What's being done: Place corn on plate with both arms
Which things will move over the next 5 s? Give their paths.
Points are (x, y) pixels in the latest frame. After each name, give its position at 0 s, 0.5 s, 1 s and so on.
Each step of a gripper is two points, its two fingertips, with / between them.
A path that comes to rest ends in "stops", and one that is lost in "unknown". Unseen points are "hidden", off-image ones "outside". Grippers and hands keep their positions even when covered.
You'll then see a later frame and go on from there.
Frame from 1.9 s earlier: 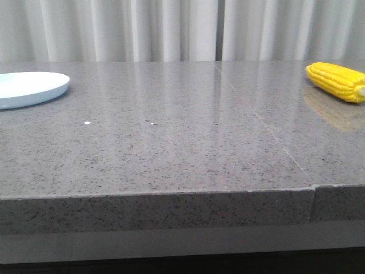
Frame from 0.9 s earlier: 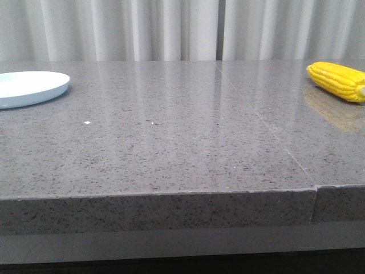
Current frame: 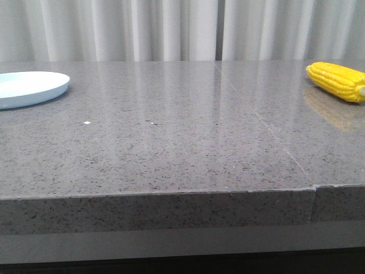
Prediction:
pale blue plate: (14, 90) (14, 90) (14, 90) (14, 90) (14, 90) (14, 90) (18, 89) (91, 65) (159, 92) (162, 100) (164, 105)
robot's left gripper: outside outside outside outside outside outside outside (46, 46)/(47, 46) (115, 71)/(115, 70) (106, 74)/(126, 69) outside

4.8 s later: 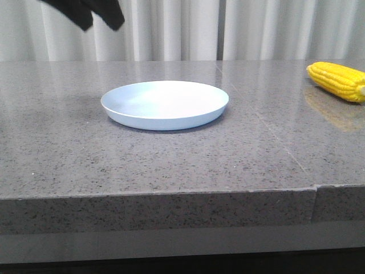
yellow corn cob: (339, 82) (339, 82) (339, 82) (339, 82) (339, 81) (339, 81) (339, 81) (311, 46) (204, 35) (176, 67) (166, 90)
robot's left gripper: (93, 19)/(115, 17) outside outside outside outside stops
robot's right gripper: outside outside outside outside outside (338, 56)/outside (331, 79)/(355, 77) (297, 39)/(321, 40) (179, 23)/(205, 33) (162, 61)/(187, 71) (153, 72)/(191, 86)

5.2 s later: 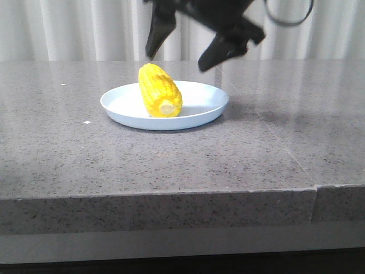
robot's right gripper: (157, 49)/(197, 64) outside outside outside outside stops

